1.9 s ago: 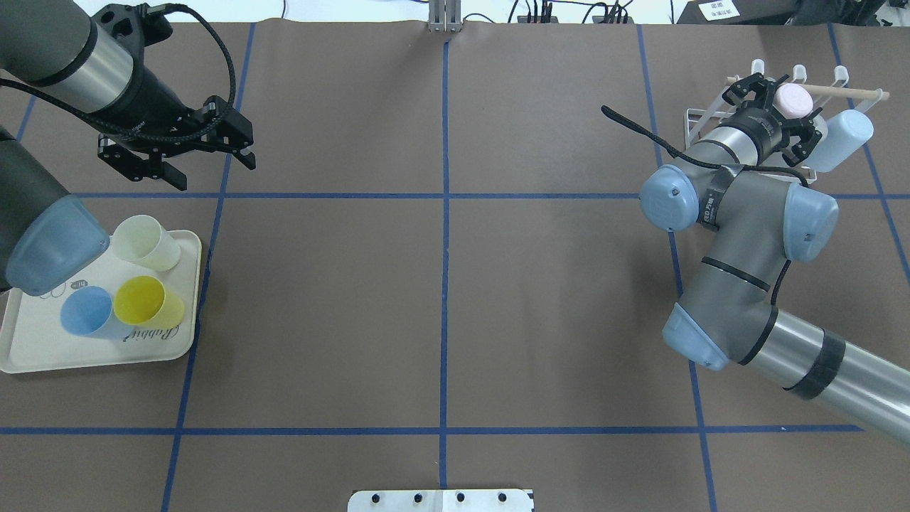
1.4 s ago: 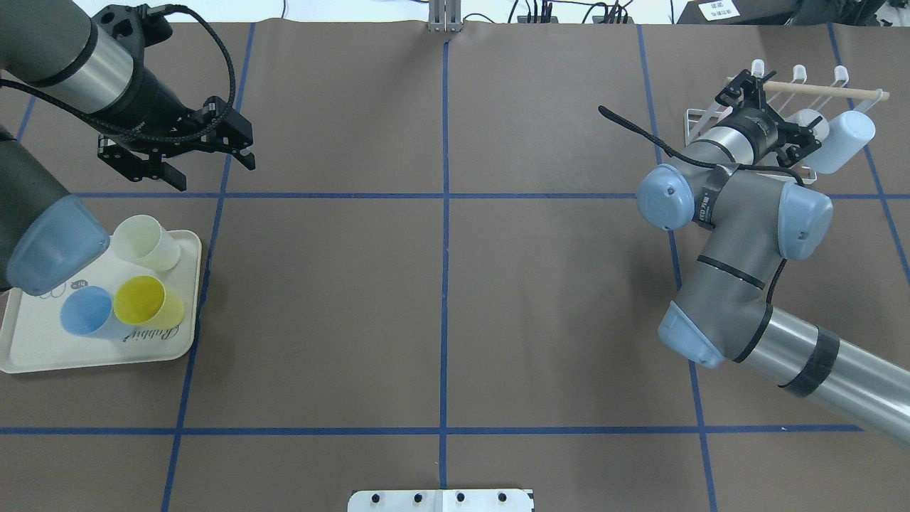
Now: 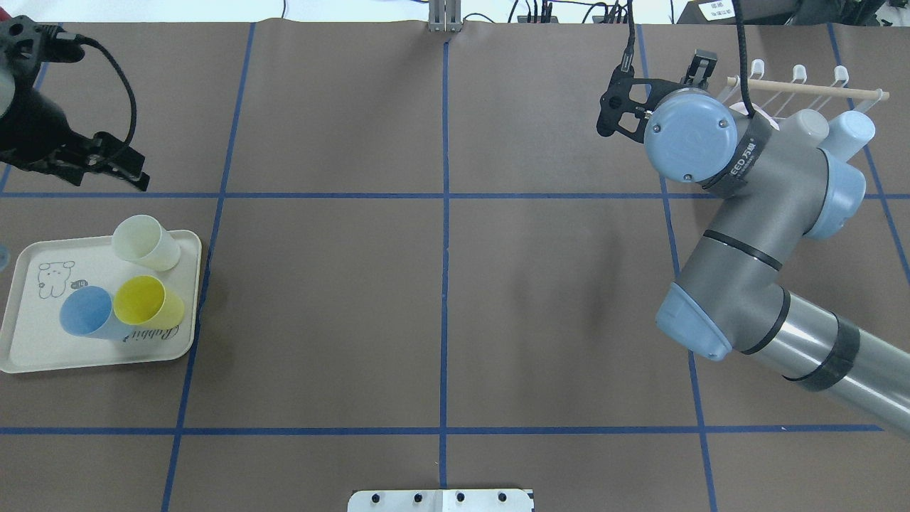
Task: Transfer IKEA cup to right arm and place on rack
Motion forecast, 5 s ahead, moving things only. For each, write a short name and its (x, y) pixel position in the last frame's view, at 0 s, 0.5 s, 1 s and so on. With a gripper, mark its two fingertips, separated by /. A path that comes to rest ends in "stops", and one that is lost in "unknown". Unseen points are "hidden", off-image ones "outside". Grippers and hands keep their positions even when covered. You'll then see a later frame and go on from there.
cream white cup: (146, 243) (146, 243) (146, 243) (146, 243) (146, 243) (145, 242) (142, 240) (139, 237) (175, 199) (237, 148) (292, 109)
robot's left gripper: (82, 178)/(144, 184) (42, 198)/(103, 211) (69, 209)/(126, 215) (81, 215)/(134, 217) (80, 235)/(133, 237) (92, 243)/(134, 245) (120, 247)/(122, 247) (113, 240)/(115, 240) (133, 202)/(134, 202) (222, 148)/(223, 147) (260, 125)/(261, 124)
robot's right gripper: (670, 136)/(692, 77) (594, 143)/(641, 100) (543, 156)/(596, 127) (538, 164)/(592, 136) (538, 164)/(592, 137) (537, 165)/(591, 138) (539, 168)/(593, 141) (526, 160)/(579, 132) (497, 143)/(550, 112) (443, 139)/(498, 104) (402, 153)/(457, 111)

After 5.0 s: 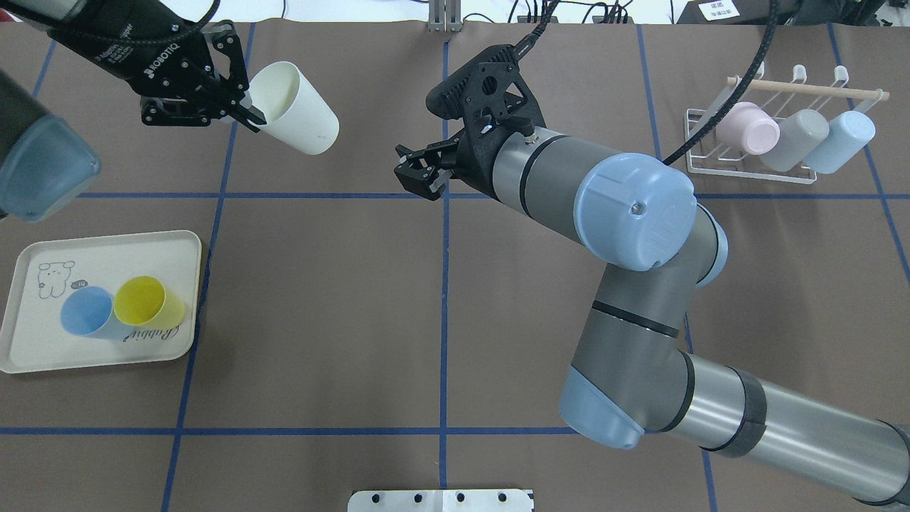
cream white cup: (293, 108) (312, 99) (333, 103) (345, 110) (357, 118) (368, 125) (368, 127) (379, 126) (412, 130) (495, 99) (578, 69)
robot's left gripper: (261, 125)/(262, 124) (283, 115)/(284, 113) (303, 123)/(304, 122) (322, 138)/(323, 137) (330, 144)/(331, 143) (334, 145)/(335, 144) (335, 145)/(336, 143) (312, 155)/(355, 112) (284, 158)/(342, 107) (233, 143)/(286, 104) (168, 132)/(227, 115)
robot's right gripper: (401, 153)/(456, 111) (365, 173)/(413, 120) (352, 184)/(398, 125) (351, 181)/(397, 121) (351, 179)/(398, 118) (353, 179)/(396, 119) (361, 169)/(393, 125) (371, 163)/(405, 121) (407, 180)/(437, 140) (482, 167)/(510, 128) (578, 114)/(601, 69)

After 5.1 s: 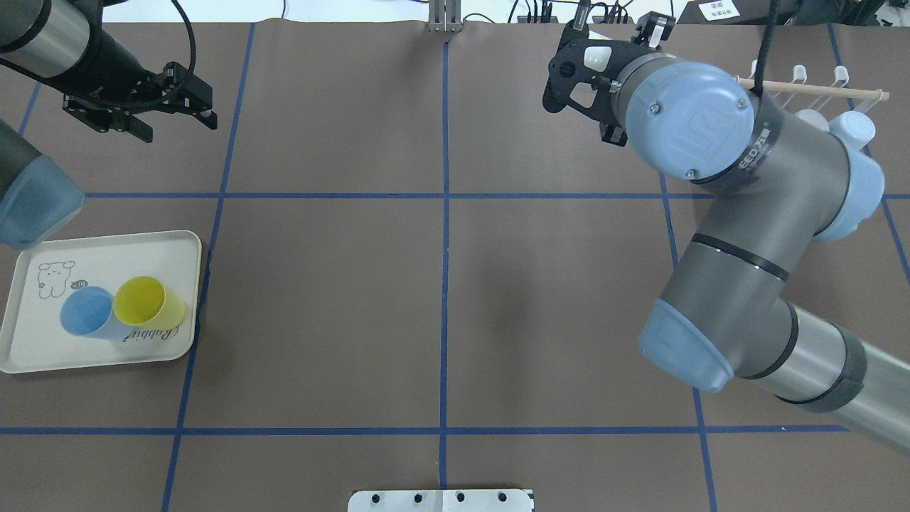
cream white cup: (603, 60) (709, 34) (788, 16) (817, 12) (837, 9) hidden hidden hidden hidden (819, 88) (819, 88)
robot's right gripper: (612, 97)/(630, 49) (759, 39)/outside (853, 11)/outside outside outside (907, 8)/outside (907, 15)/outside (900, 27)/(862, 8) (900, 33)/(861, 12) (906, 39)/(852, 11) (880, 38)/outside

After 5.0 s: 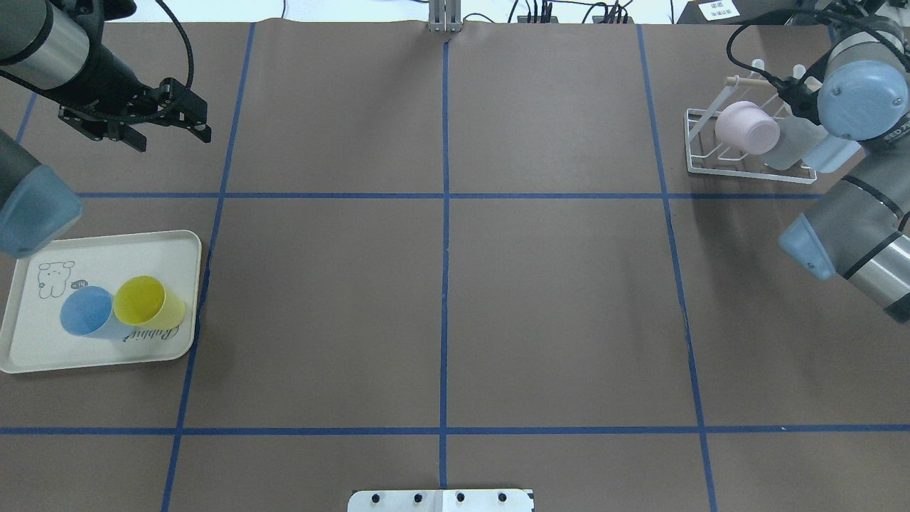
blue cup: (95, 313) (95, 313) (95, 313) (95, 313) (95, 313) (98, 316) (99, 319) (78, 310) (91, 249) (156, 162) (244, 105)
robot's left gripper: (145, 143)/(205, 136) (116, 157)/(176, 156) (35, 201)/(99, 208) (11, 267)/(70, 277) (27, 300)/(85, 308) (40, 306)/(83, 312) (72, 316)/(73, 316) (39, 303)/(40, 303) (30, 250)/(31, 250) (131, 151)/(132, 150) (227, 81)/(228, 80)
robot's right gripper: (879, 38)/outside (802, 61)/outside (731, 66)/(774, 10) (673, 97)/(723, 56) (646, 131)/(692, 94) (642, 139)/(687, 102) (641, 144)/(685, 106) (632, 155)/(675, 116) (620, 159)/(662, 119) (598, 146)/(637, 100) (559, 139)/(595, 89)

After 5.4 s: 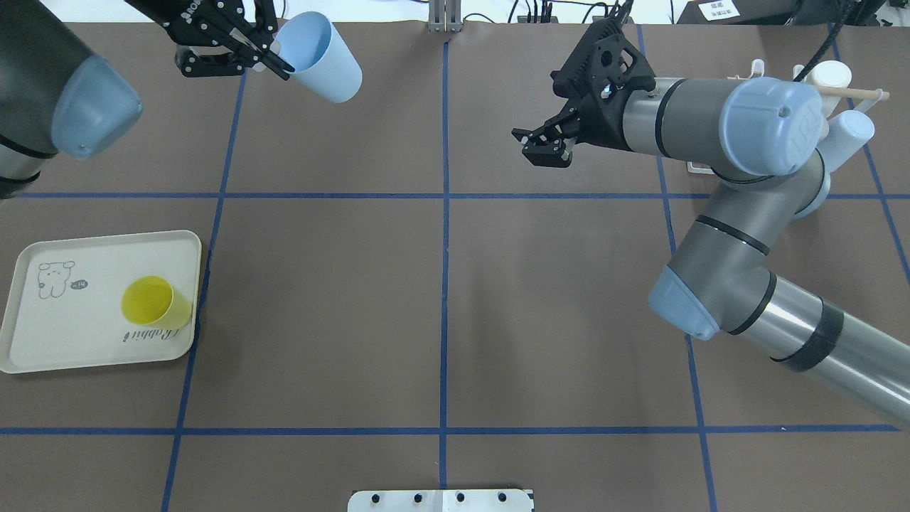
blue cup: (318, 57) (346, 43) (377, 43) (397, 56) (411, 69) (418, 71) (422, 76) (423, 81) (424, 84) (438, 84) (473, 77)
robot's left gripper: (288, 73)/(289, 72) (325, 62)/(326, 61) (347, 62)/(348, 61) (368, 77)/(369, 76) (381, 89)/(382, 88) (387, 91)/(388, 90) (391, 96)/(391, 95) (393, 100)/(394, 99) (393, 103)/(397, 98) (365, 123)/(411, 60) (340, 133)/(393, 73)
robot's right gripper: (515, 134)/(550, 82) (466, 141)/(501, 86) (421, 138)/(464, 83) (409, 130)/(459, 78) (407, 132)/(457, 80) (407, 134)/(457, 81) (409, 130)/(458, 78) (410, 130)/(455, 78) (415, 123)/(448, 86) (421, 127)/(453, 90) (445, 133)/(477, 98)

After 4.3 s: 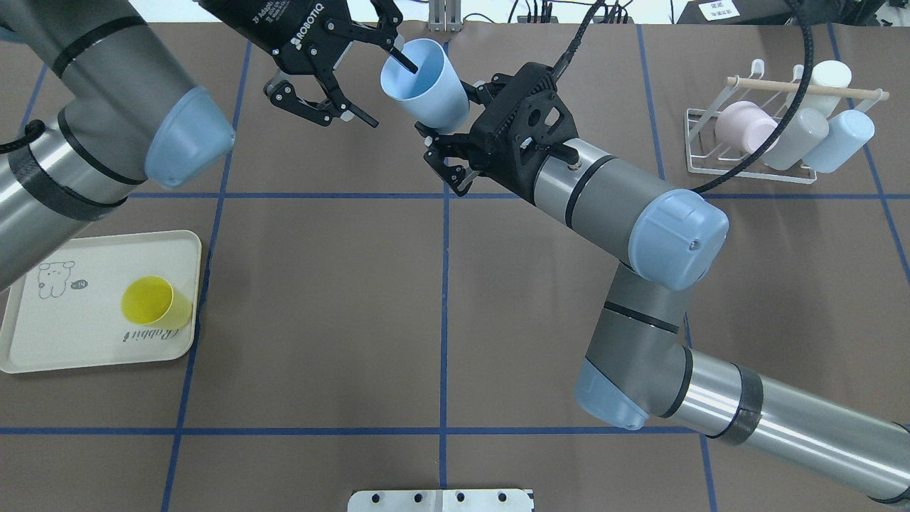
blue cup: (425, 87) (460, 80) (494, 73) (551, 56) (653, 30) (739, 20) hidden hidden hidden (847, 10) (840, 19)
robot's left gripper: (378, 119)/(410, 76) (352, 128)/(404, 62) (318, 141)/(371, 89) (282, 149)/(339, 115) (222, 157)/(282, 145) (183, 175)/(244, 170) stops
robot's right gripper: (419, 126)/(451, 89) (432, 131)/(464, 96) (476, 128)/(507, 93) (554, 101)/(585, 65) (672, 65)/(697, 20) (776, 37)/outside outside outside outside (864, 16)/outside (855, 27)/(822, 2)

